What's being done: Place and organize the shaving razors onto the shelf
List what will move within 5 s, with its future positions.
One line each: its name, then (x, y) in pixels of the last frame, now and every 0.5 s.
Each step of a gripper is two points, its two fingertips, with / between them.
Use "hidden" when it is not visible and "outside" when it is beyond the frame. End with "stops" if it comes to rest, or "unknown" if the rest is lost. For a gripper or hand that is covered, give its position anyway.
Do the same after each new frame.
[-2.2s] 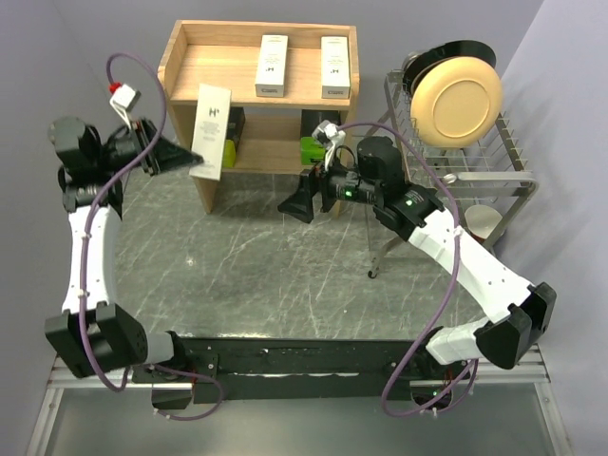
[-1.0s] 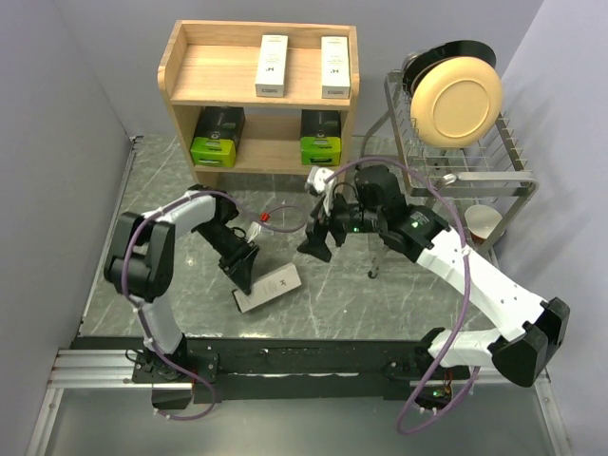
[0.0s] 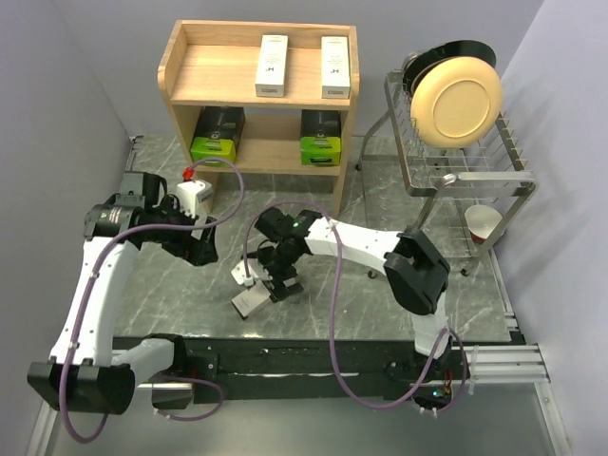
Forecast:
white razor box: (263, 292) (263, 292) (263, 292) (257, 267) (257, 269) (257, 270) (257, 270) (257, 268) (244, 269) (244, 269) (243, 264)
robot's left gripper: (192, 242)/(217, 257) (182, 228)/(213, 240) (184, 222)/(214, 233) (177, 215)/(210, 223) (158, 228)/(193, 223) (219, 269)/(249, 260) (244, 286)/(273, 274) (251, 290)/(280, 277) (225, 285)/(255, 273) (234, 282)/(263, 274) (233, 284)/(252, 279)
robot's right gripper: (280, 301)/(261, 275) (278, 306)/(261, 280) (273, 308)/(259, 282) (250, 276)/(260, 258) (242, 278)/(268, 268) (296, 218)/(324, 209) (301, 238)/(327, 225) (306, 245)/(331, 231) stops

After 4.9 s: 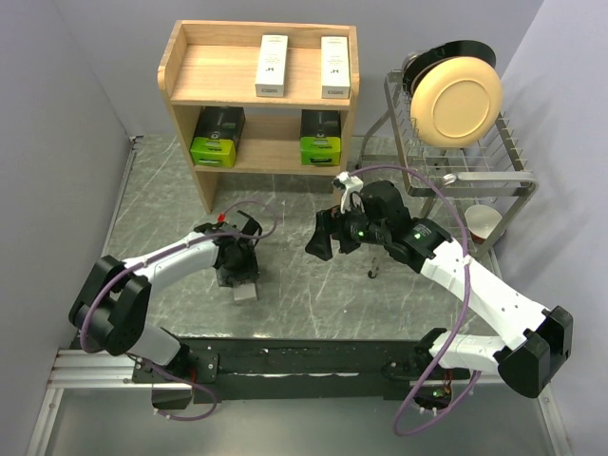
white razor box: (244, 269) (234, 225) (200, 144) (203, 82) (208, 60) (207, 69) (206, 73) (206, 73) (206, 73) (204, 66) (199, 63)
robot's left gripper: (234, 284)/(253, 280) (222, 243)/(242, 245) (188, 167)/(212, 173) (196, 89)/(221, 93) (194, 75)/(219, 78) (174, 51)/(216, 52) (199, 34)/(199, 34) (236, 75)/(236, 75) (240, 80)/(240, 80) (223, 69)/(223, 69) (219, 64)/(220, 63)
robot's right gripper: (307, 248)/(331, 236) (306, 243)/(330, 230) (299, 234)/(323, 219) (300, 236)/(323, 221) (303, 239)/(327, 224) (304, 240)/(328, 225) (306, 242)/(329, 227) (309, 243)/(333, 230) (312, 240)/(336, 227) (315, 239)/(340, 228) (324, 240)/(349, 230)

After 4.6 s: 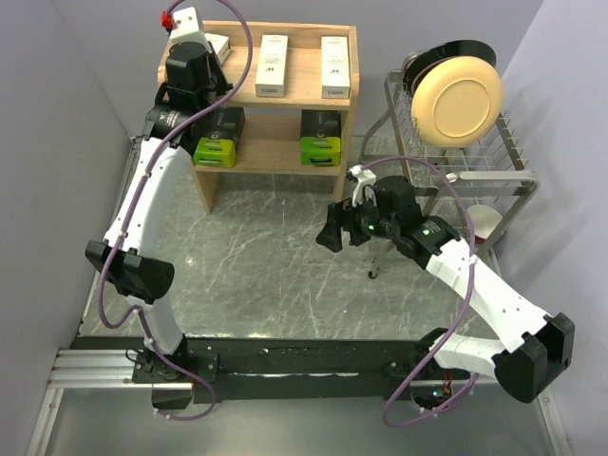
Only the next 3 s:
white razor box: (203, 64) (197, 63) (191, 63) hidden hidden (189, 64) (189, 64)
robot's left gripper: (218, 68)/(218, 68) (222, 62)/(222, 62) (209, 51)/(209, 51) (223, 44)/(226, 43) (121, 35)/(174, 20) (188, 188)/(226, 202) unknown
robot's right gripper: (317, 238)/(342, 227) (326, 239)/(351, 230) (335, 238)/(360, 230) (336, 237)/(361, 229) (333, 226)/(359, 213) (310, 206)/(338, 188) unknown

